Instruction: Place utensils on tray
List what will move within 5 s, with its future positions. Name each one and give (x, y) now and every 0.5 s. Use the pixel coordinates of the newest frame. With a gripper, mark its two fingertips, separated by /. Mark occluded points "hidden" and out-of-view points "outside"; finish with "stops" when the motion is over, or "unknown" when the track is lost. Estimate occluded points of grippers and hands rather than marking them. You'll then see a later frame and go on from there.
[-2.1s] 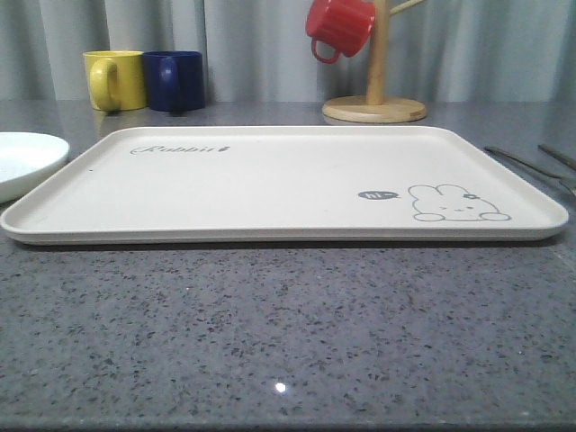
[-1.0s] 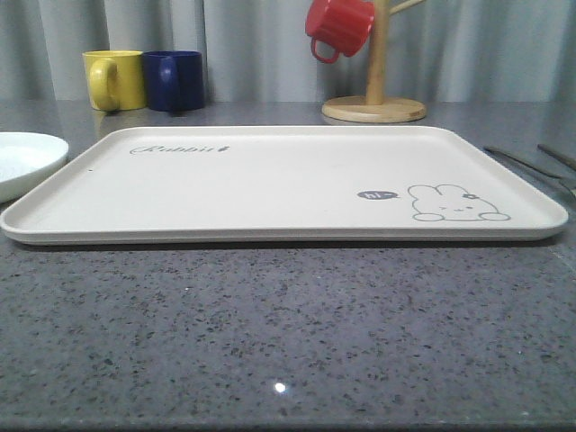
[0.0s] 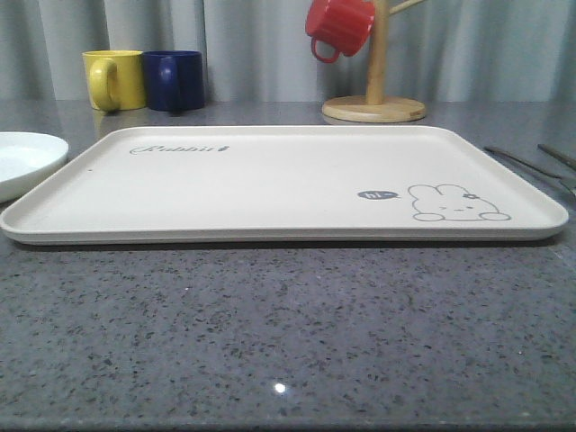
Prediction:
white round plate: (23, 165) (23, 165) (23, 165) (23, 165) (22, 164) (18, 137) (46, 55) (143, 92) (184, 154) (191, 171) (192, 173)
robot's left gripper: outside outside outside outside outside outside outside outside (80, 84)/(82, 83) (77, 94)/(89, 89) (64, 60)/(92, 49)

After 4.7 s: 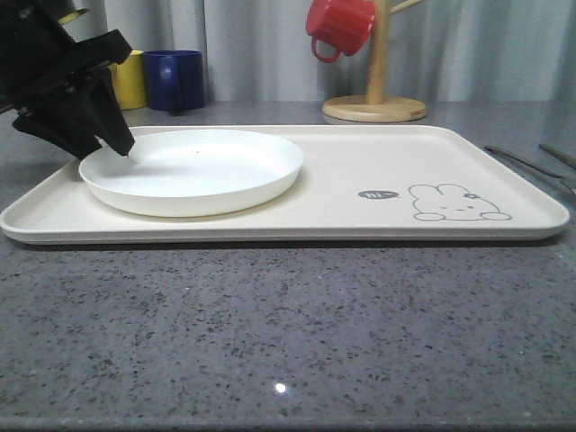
robot's left gripper: (71, 96)/(97, 85) outside outside outside outside outside outside outside stops
robot's right gripper: outside outside outside outside outside outside outside outside outside outside (509, 117)/(555, 117)

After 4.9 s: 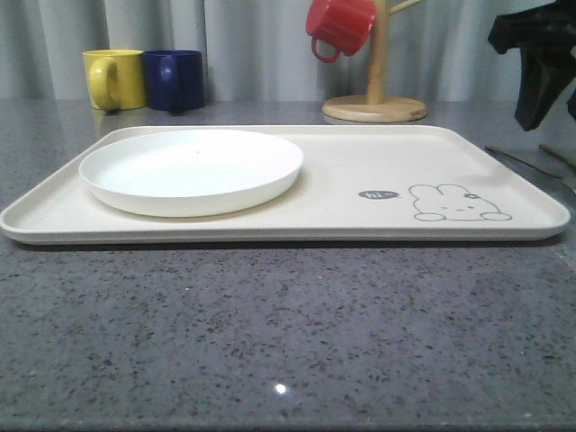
metal fork: (542, 171) (542, 171) (543, 171) (515, 168) (443, 159) (372, 150) (364, 170) (369, 175) stops
robot's right gripper: (512, 106)/(560, 106) (502, 146)/(548, 145) (509, 159)/(534, 159) (518, 132)/(525, 132) (411, 81)/(418, 82) (343, 123)/(350, 124) (336, 144)/(345, 145) (324, 132)/(362, 138) (456, 58)/(500, 55) (563, 91)/outside (557, 152)/outside

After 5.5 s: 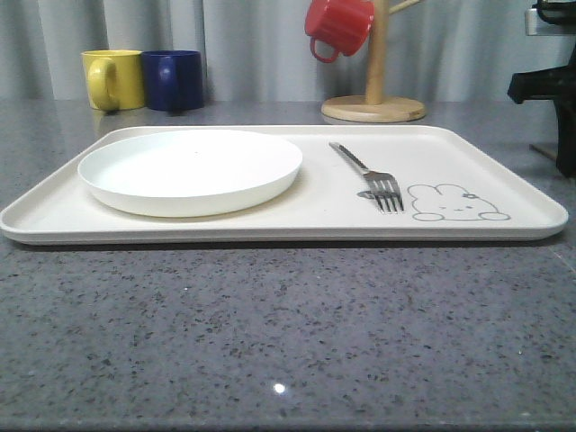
pair of metal chopsticks: (560, 161) (555, 137) (487, 128) (428, 166) (420, 181) stops
robot's right gripper: (553, 161)/outside (560, 152)/(572, 153) (464, 97)/(475, 99) (395, 131)/(405, 132) (390, 150)/(404, 152) (387, 130)/(425, 135) (571, 86)/outside outside outside outside outside

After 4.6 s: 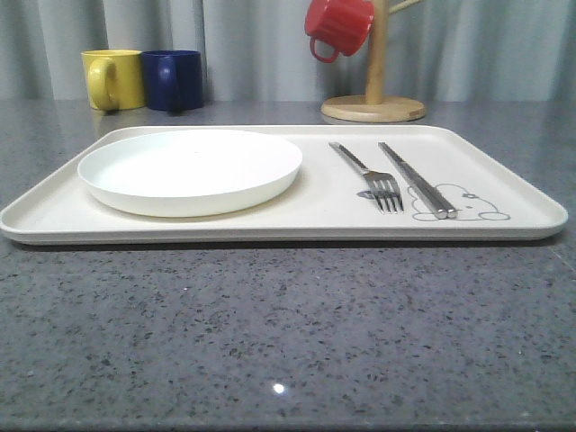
metal spoon: hidden hidden hidden (489, 152) (473, 179) (468, 181) stops
robot's right gripper: outside outside (523, 89)/(531, 90) (434, 126)/(441, 127) (428, 145)/(445, 148) (442, 100)/(478, 102) outside outside outside outside outside

